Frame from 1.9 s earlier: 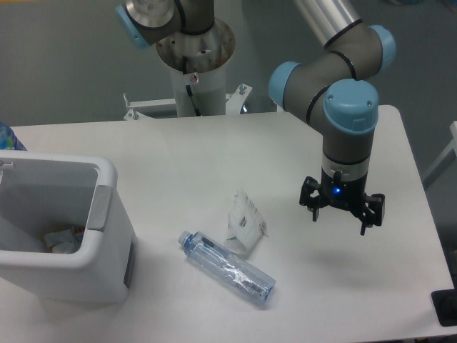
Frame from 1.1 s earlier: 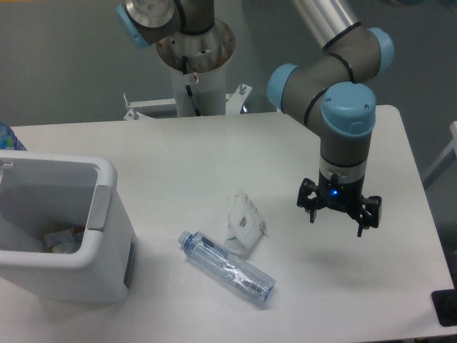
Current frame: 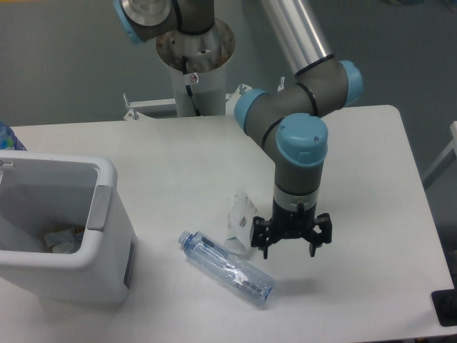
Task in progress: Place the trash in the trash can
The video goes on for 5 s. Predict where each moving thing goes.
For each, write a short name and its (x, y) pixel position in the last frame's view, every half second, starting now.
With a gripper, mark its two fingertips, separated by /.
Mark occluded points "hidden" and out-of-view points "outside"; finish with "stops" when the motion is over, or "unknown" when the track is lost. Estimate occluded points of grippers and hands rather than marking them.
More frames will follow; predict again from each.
clear plastic bottle: (228, 268) (228, 268) (228, 268) (228, 268) (233, 262) (239, 260) (243, 267) (237, 275) (189, 269) (112, 253) (38, 237)
crumpled white wrapper: (245, 224) (245, 224) hidden hidden (251, 219) (253, 219) hidden hidden hidden hidden (253, 219)
gripper: (312, 253)/(269, 254) (291, 268)/(251, 277) (282, 278)/(245, 294) (275, 277)/(240, 295) (273, 277)/(243, 293) (269, 281)/(248, 292) (271, 294)/(248, 305) (271, 303)/(244, 313) (240, 299)/(204, 302) (142, 278)/(96, 269) (35, 266)/outside

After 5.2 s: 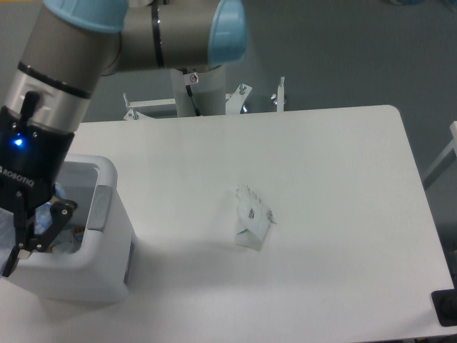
clear plastic bottle: (20, 227) (58, 230) (62, 242) stops
crumpled white wrapper: (253, 219) (253, 219) (253, 219) (253, 219) (253, 219) (253, 219) (253, 220) (252, 222) (247, 239) (225, 255) (156, 228)
gripper: (4, 268)/outside (20, 269)/outside (104, 271)/(35, 251) (256, 256)/(202, 252) (290, 235)/(246, 238) (276, 224)/(237, 225) (264, 223)/(230, 222) (253, 223)/(253, 223) (257, 240)/(257, 240) (240, 245)/(240, 245) (179, 217)/(179, 217)

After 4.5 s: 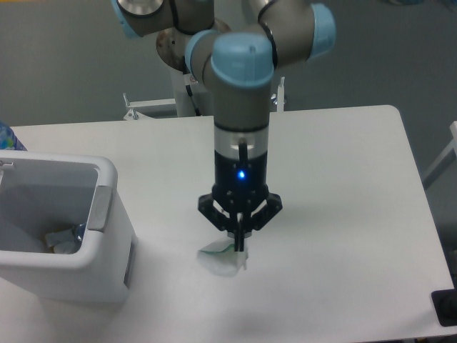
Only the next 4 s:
crumpled white wrapper: (225, 255) (156, 228) (92, 208) (44, 205) (52, 226) (57, 237) stops
gripper: (240, 245)/(240, 245) (179, 217)/(179, 217) (110, 193)/(110, 193) (50, 190)/(50, 190) (57, 201)/outside (130, 209)/(64, 193) (292, 207)/(236, 203) (348, 211)/(298, 209) (357, 206)/(314, 191)

